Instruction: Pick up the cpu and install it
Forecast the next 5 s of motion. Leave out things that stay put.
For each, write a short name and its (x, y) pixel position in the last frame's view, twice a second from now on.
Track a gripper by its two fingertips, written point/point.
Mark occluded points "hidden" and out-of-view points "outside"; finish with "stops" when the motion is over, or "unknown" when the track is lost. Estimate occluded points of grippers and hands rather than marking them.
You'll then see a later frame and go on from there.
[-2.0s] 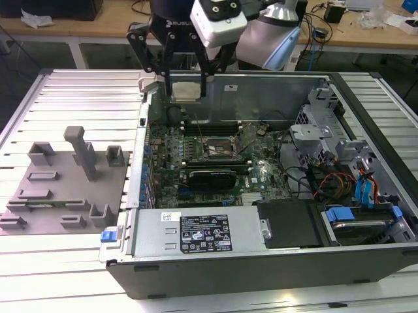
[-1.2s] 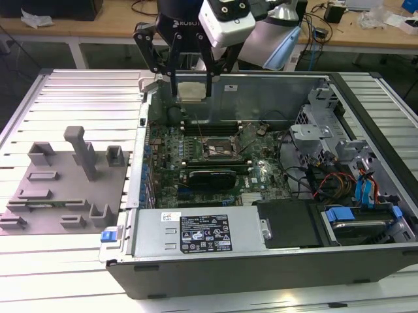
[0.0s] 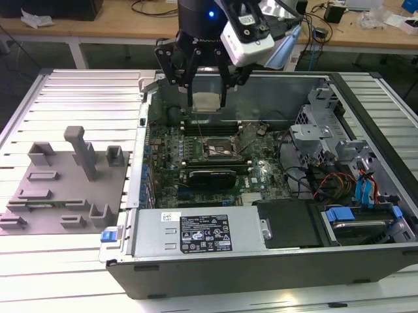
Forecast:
square silver CPU: (206, 102) (212, 105) (219, 106) (225, 108) (231, 109) (240, 112) (238, 117) (235, 119) (232, 124) (229, 127) (227, 128)
gripper: (220, 105)/(192, 105) (226, 107)/(198, 107) (231, 109)/(204, 109) (238, 110)/(211, 110) (243, 111)/(217, 111) (251, 115)/(225, 114) (249, 120)/(224, 119) (246, 121)/(222, 121) (243, 127)/(220, 126) (240, 130)/(216, 130) (235, 131)/(212, 131)

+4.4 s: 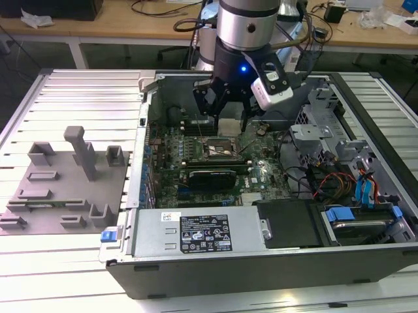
gripper: (241, 130)/(217, 129) (236, 131)/(213, 131) (234, 131)/(211, 131) (233, 132)/(211, 132) stops

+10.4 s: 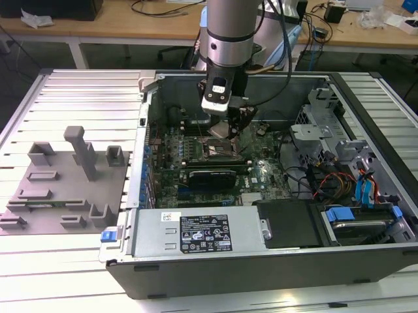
gripper: (230, 138)/(216, 127) (230, 139)/(217, 127) (229, 140)/(218, 127) (228, 140)/(219, 127) (227, 141)/(220, 127) (226, 141)/(221, 128) (224, 142)/(222, 128) stops

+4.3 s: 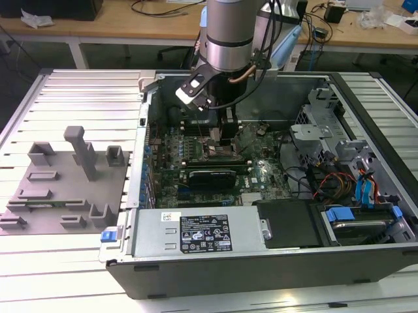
square silver CPU: (220, 134) (220, 134) (220, 135) (220, 136) (220, 137) (220, 139) (220, 141) (219, 142) stops
gripper: (224, 145)/(221, 131) (224, 145)/(221, 131) (224, 146)/(221, 132) (224, 147)/(221, 133) (223, 148)/(221, 134) (223, 149)/(221, 135) (223, 151)/(220, 137) (223, 152)/(220, 138) (222, 152)/(220, 138) (222, 153)/(219, 139) (221, 156)/(219, 142)

